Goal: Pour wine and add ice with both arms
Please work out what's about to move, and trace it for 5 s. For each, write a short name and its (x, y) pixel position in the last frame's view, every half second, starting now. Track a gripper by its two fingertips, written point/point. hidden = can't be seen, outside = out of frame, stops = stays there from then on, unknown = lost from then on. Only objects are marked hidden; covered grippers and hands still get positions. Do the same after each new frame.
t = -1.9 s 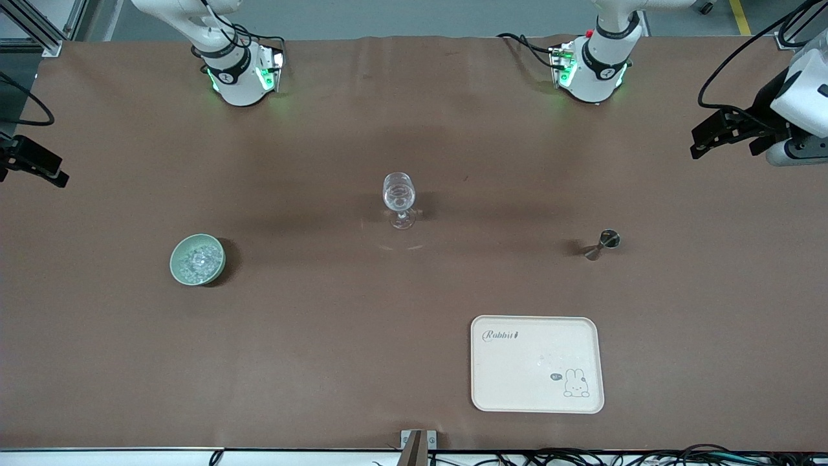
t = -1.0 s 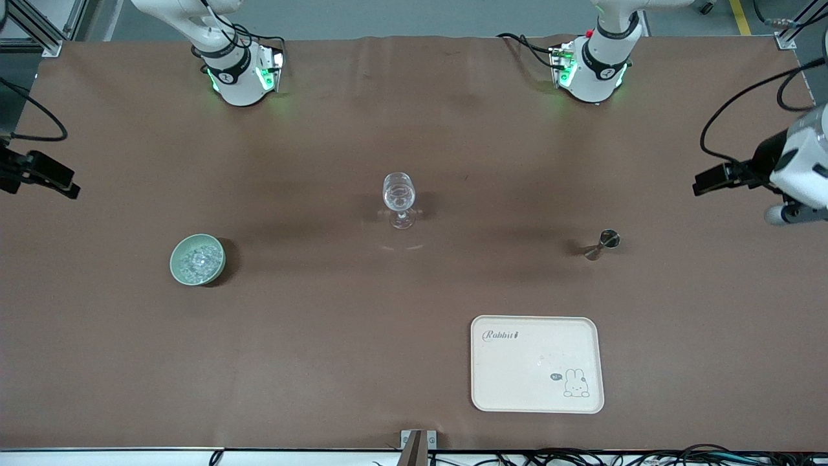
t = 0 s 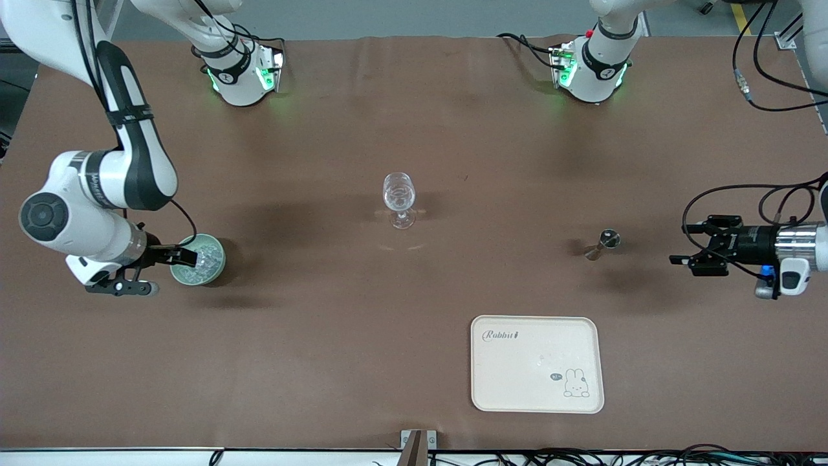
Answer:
metal jigger: (602, 245) (602, 245) (602, 245) (602, 245) (602, 245) (601, 245) (600, 246) (575, 240) (534, 229) (485, 216) (427, 198)
clear ice cube: (203, 259) (203, 259) (203, 259) (203, 259) (203, 259) (203, 259) (203, 259) (203, 259) (203, 259) (194, 261) (169, 265)
robot's left gripper: (669, 259)/(680, 231) (634, 271)/(639, 240) (612, 268)/(618, 239) (601, 259)/(608, 234) (593, 257)/(600, 233) (592, 253)/(597, 236) (592, 248)/(594, 241) (577, 255)/(579, 247) (536, 242)/(539, 234) (481, 223)/(485, 215) (429, 207)/(433, 199)
robot's right gripper: (154, 261)/(192, 263) (172, 253)/(207, 253) (179, 253)/(205, 253) (187, 254)/(208, 254) (184, 257)/(205, 256) (185, 259)/(205, 258) (188, 259)/(206, 258) (189, 258)/(206, 258) (192, 258)/(205, 258) (194, 257)/(202, 257) (163, 265)/(172, 265)

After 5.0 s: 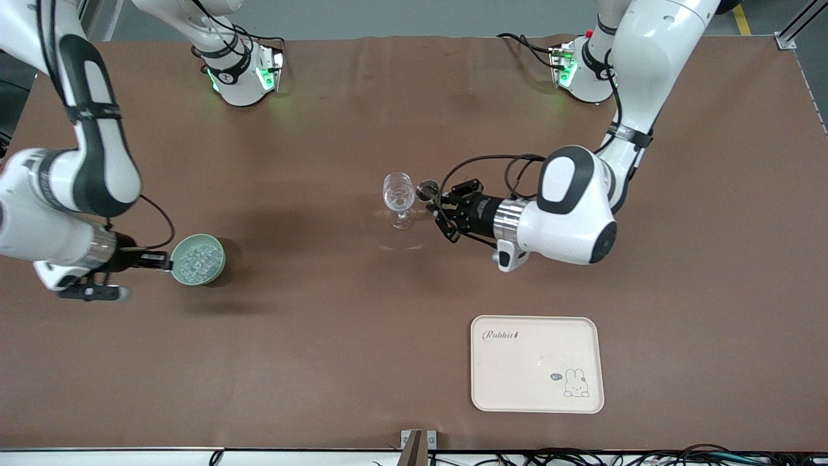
metal jigger: (427, 198) (409, 189) (409, 189) (408, 189) (407, 188) (411, 192) (493, 273) (573, 330) (590, 355) (582, 354) (575, 353)
clear ice cube: (169, 265) (63, 254) (30, 202) (22, 185) (25, 184) (31, 184) (121, 188) (260, 184) (360, 178) (403, 181) (406, 184)
robot's left gripper: (429, 207)/(433, 199) (416, 199)/(419, 191) (420, 201)/(423, 193) (418, 194)/(421, 186) (414, 193)/(417, 184) (416, 197)/(419, 188) (489, 282)/(489, 271) (563, 338)/(560, 328) (587, 370)/(582, 360) (574, 364)/(569, 355) (573, 365)/(566, 351)
robot's right gripper: (163, 265)/(172, 265) (55, 251)/(67, 252) (18, 184)/(31, 185) (20, 181)/(33, 182) (23, 180)/(36, 181) (26, 179)/(39, 179) (117, 183)/(130, 184) (255, 179)/(267, 181) (352, 175)/(362, 177) (384, 177)/(394, 179) (390, 175)/(400, 178)

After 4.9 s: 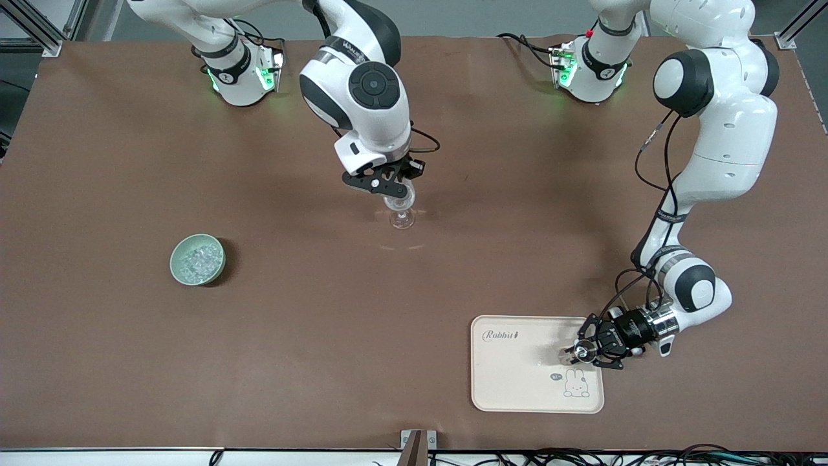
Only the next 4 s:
robot's left gripper: (572, 363)/(567, 353) (576, 368)/(565, 347) (633, 358)/(620, 319) (651, 325)/(651, 284) (604, 284)/(630, 253) (615, 250)/(663, 237) (680, 187)/(736, 181) (699, 146)/(756, 143) (691, 144)/(746, 143)
robot's right gripper: (390, 175)/(399, 177) (390, 179)/(399, 181) (391, 180)/(400, 182) (387, 178)/(405, 182) (380, 180)/(407, 187) (279, 179)/(324, 193) (106, 182)/(160, 198) outside/(52, 169) outside/(38, 170)

